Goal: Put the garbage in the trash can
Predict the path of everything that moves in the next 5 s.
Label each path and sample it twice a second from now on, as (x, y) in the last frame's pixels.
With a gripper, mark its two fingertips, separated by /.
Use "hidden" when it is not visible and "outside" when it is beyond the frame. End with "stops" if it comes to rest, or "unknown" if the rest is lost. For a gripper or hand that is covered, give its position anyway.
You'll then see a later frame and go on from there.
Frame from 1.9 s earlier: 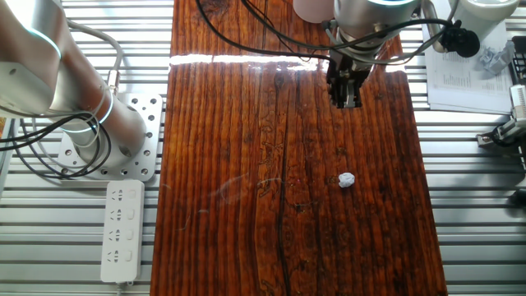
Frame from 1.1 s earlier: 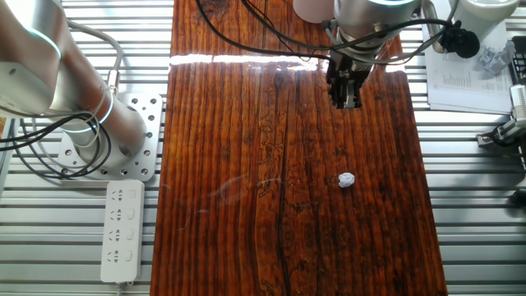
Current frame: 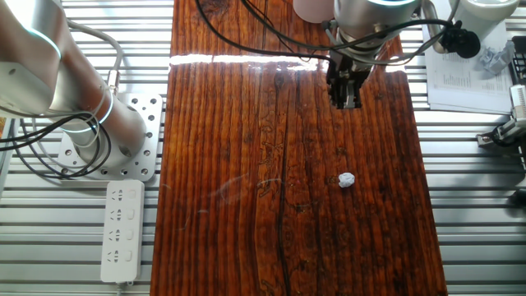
gripper: (334, 103)/(334, 103) (334, 103)/(334, 103) (334, 104)/(334, 104) (334, 104)/(334, 104) (334, 104)/(334, 104) (334, 104)/(334, 104) (334, 104)/(334, 104) (335, 106)/(335, 106) (337, 110)/(337, 110) (340, 123)/(340, 123) (342, 133)/(342, 133)

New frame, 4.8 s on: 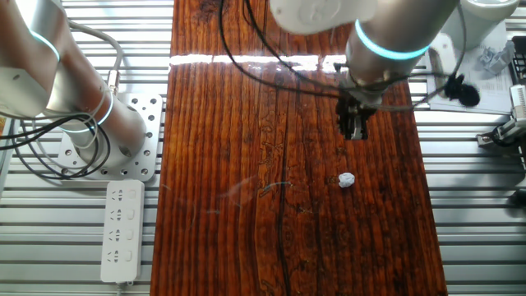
gripper: (342, 130)/(342, 130) (344, 140)/(344, 140) (346, 144)/(346, 144) (348, 145)/(348, 145) (347, 145)/(348, 146) (349, 149)/(353, 165) (352, 161)/(359, 183) (351, 166)/(359, 190) (347, 168)/(355, 192) (347, 172)/(353, 189) (345, 175)/(349, 188)

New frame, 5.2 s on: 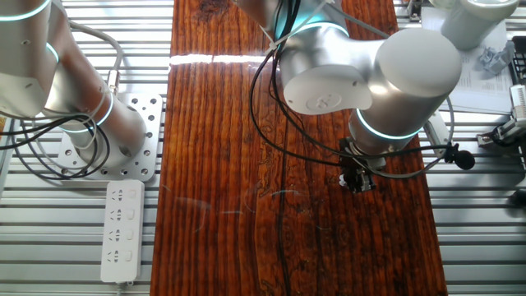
crumpled white paper ball: (346, 179) (346, 179) (346, 179) (347, 177) (352, 167) (357, 156) (360, 142) (359, 126) (357, 121) (356, 113) (354, 101)
gripper: (345, 177)/(349, 186) (345, 176)/(349, 186) (345, 176)/(349, 186) (345, 176)/(349, 186) (348, 174)/(351, 182) (356, 152)/(360, 160) (360, 143)/(363, 151) (359, 121)/(362, 129) (356, 117)/(358, 125) (355, 117)/(357, 125) (353, 99)/(357, 106)

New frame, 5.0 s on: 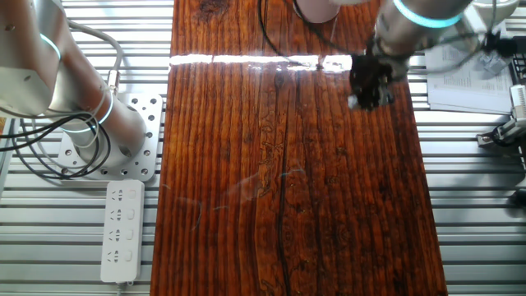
crumpled white paper ball: (354, 101) (349, 75) (346, 54) (344, 46) (343, 37) hidden hidden hidden hidden hidden hidden
gripper: (353, 99)/(357, 106) (347, 72)/(349, 80) (343, 47)/(344, 55) (343, 45)/(343, 53) (342, 41)/(344, 48) (338, 17)/(341, 25) outside/(339, 7) outside outside outside outside

